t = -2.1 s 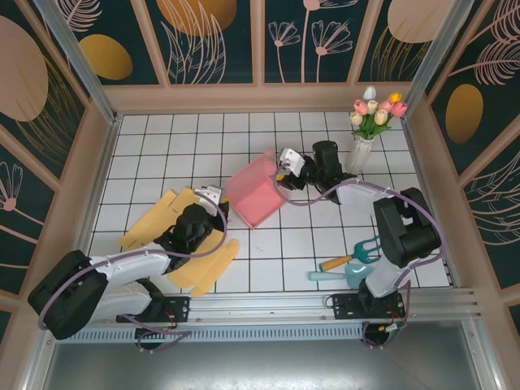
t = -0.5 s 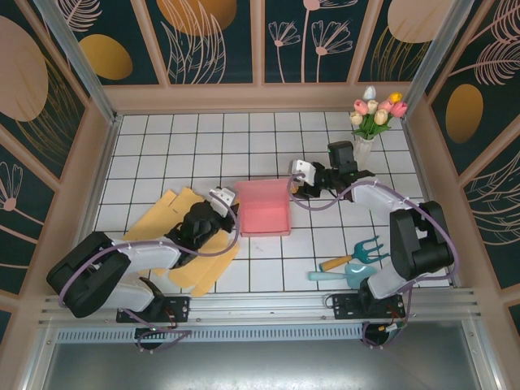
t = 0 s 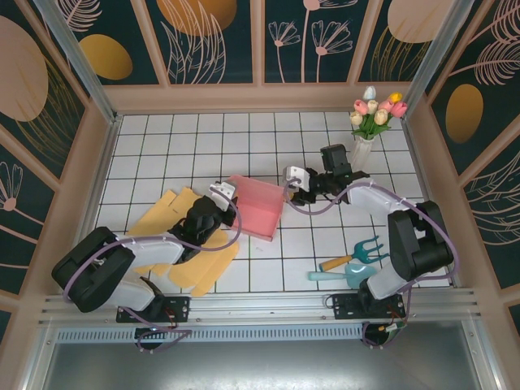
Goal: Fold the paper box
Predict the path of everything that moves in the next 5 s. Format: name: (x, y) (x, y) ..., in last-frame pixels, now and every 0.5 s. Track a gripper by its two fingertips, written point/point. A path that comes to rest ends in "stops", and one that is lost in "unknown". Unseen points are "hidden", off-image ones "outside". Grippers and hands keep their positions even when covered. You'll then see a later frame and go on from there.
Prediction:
pink paper box: (256, 208) (251, 210) (249, 206) (249, 207) (248, 210) stops
robot's left gripper: (234, 193)/(235, 193) (233, 189)/(234, 190) (230, 185)/(231, 186) (231, 186)/(231, 187) (232, 193)/(232, 193) (232, 194)/(235, 195) (222, 202)/(230, 203) (210, 218)/(217, 217) (194, 206)/(205, 204) (208, 208)/(220, 207) (213, 206)/(225, 205)
robot's right gripper: (283, 197)/(284, 182) (276, 206)/(276, 191) (275, 209)/(274, 194) (271, 211)/(270, 197) (269, 213)/(269, 200) (268, 219)/(266, 206) (269, 220)/(267, 207) (270, 219)/(267, 207) (273, 222)/(270, 210) (271, 223)/(267, 211) (260, 193)/(274, 182)

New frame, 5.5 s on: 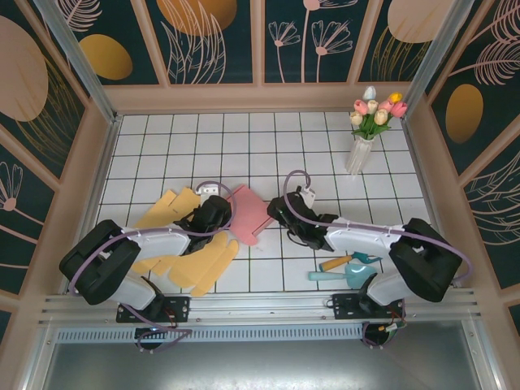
pink paper box: (246, 213) (246, 212) (250, 205) stops
robot's left gripper: (213, 206)/(225, 205) (215, 206)/(226, 205) (211, 199)/(230, 197) (208, 205)/(232, 199) (216, 210)/(239, 202) (218, 207)/(240, 196) (219, 210)/(242, 198) (222, 213)/(243, 200) stops
robot's right gripper: (274, 205)/(288, 212) (261, 210)/(273, 218) (262, 193)/(275, 197) (262, 193)/(275, 195) (262, 193)/(275, 195) (262, 193)/(276, 195) (262, 193)/(276, 195) (262, 193)/(276, 195) (263, 193)/(276, 195) (266, 202)/(280, 203) (270, 217)/(281, 218)

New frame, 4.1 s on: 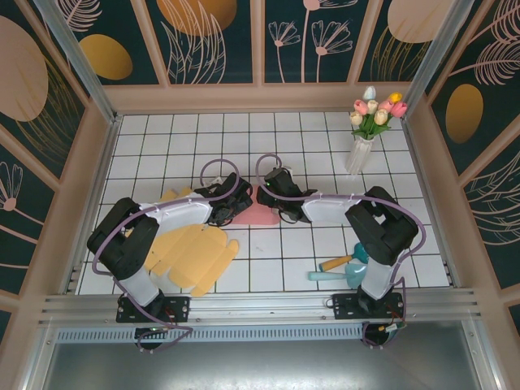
robot's right gripper: (263, 193)/(276, 195) (266, 207)/(281, 207) (269, 217)/(281, 218) (263, 218)/(274, 218) (264, 219)/(273, 219) (263, 221)/(272, 221) (262, 222)/(271, 221) (264, 221)/(273, 220) (266, 219)/(274, 218) (267, 217)/(274, 216) (267, 215)/(277, 214)

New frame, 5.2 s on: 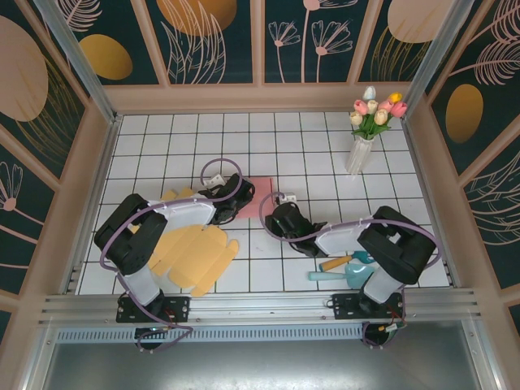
pink paper box: (250, 198) (250, 196) (250, 194) (249, 191) (249, 189) (252, 187) (253, 190) (254, 190) (251, 188) (254, 190) (259, 196)
robot's left gripper: (224, 207)/(242, 194) (225, 206)/(242, 193) (226, 204)/(242, 191) (225, 202)/(240, 188) (225, 201)/(240, 188) (227, 198)/(241, 185) (227, 202)/(247, 190) (230, 162)/(252, 160) (243, 165)/(256, 163) (253, 167)/(264, 165) (252, 179)/(263, 177)
robot's right gripper: (270, 218)/(280, 217) (271, 214)/(273, 213) (272, 202)/(274, 202) (268, 194)/(271, 194) (277, 193)/(279, 193) (270, 195)/(272, 195) (277, 193)/(277, 193) (286, 193)/(286, 193) (280, 189)/(281, 190) (279, 188)/(279, 189) (286, 192)/(286, 192)

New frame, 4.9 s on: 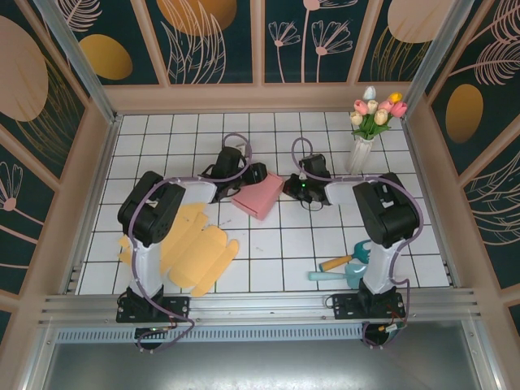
pink paper box: (258, 195) (261, 199) (263, 199) (267, 200) (271, 200) (272, 199) (274, 196) (284, 181) (304, 163) stops
robot's left gripper: (253, 173)/(265, 170) (234, 191)/(246, 186) (239, 202)/(250, 199) (244, 199)/(254, 196) (228, 187)/(240, 181) (238, 210)/(249, 205) (249, 204)/(259, 199) (261, 186)/(272, 182) (281, 160)/(294, 159) (263, 157)/(277, 155) (202, 177)/(222, 170)
robot's right gripper: (284, 189)/(285, 189) (290, 208)/(290, 209) (275, 226)/(276, 226) (265, 226)/(265, 226) (277, 209)/(281, 209) (289, 180)/(302, 180) (287, 188)/(300, 188) (296, 175)/(307, 176) (318, 156)/(329, 158) (319, 156)/(331, 159) (290, 180)/(303, 179)

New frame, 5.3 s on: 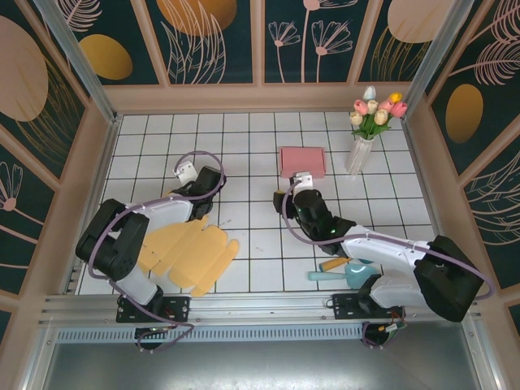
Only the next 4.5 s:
flat yellow cardboard box blank: (179, 241) (179, 241) (183, 232) (216, 228) (236, 225) (236, 225) (236, 225) (244, 213) (255, 215) (258, 216)
robot's left gripper: (180, 192)/(204, 180) (183, 199)/(199, 187) (195, 191)/(196, 190) (250, 181)/(254, 179) (225, 187)/(242, 180) (166, 229)/(181, 217) (178, 229)/(190, 220) (199, 197)/(200, 196) (218, 189)/(219, 189) (217, 190)/(218, 191)
robot's right gripper: (279, 192)/(292, 189) (271, 197)/(284, 194) (273, 197)/(287, 194) (308, 187)/(324, 188) (310, 184)/(327, 185) (283, 196)/(299, 194) (278, 199)/(294, 195) (255, 180)/(271, 169) (257, 176)/(259, 156) (283, 184)/(284, 167)

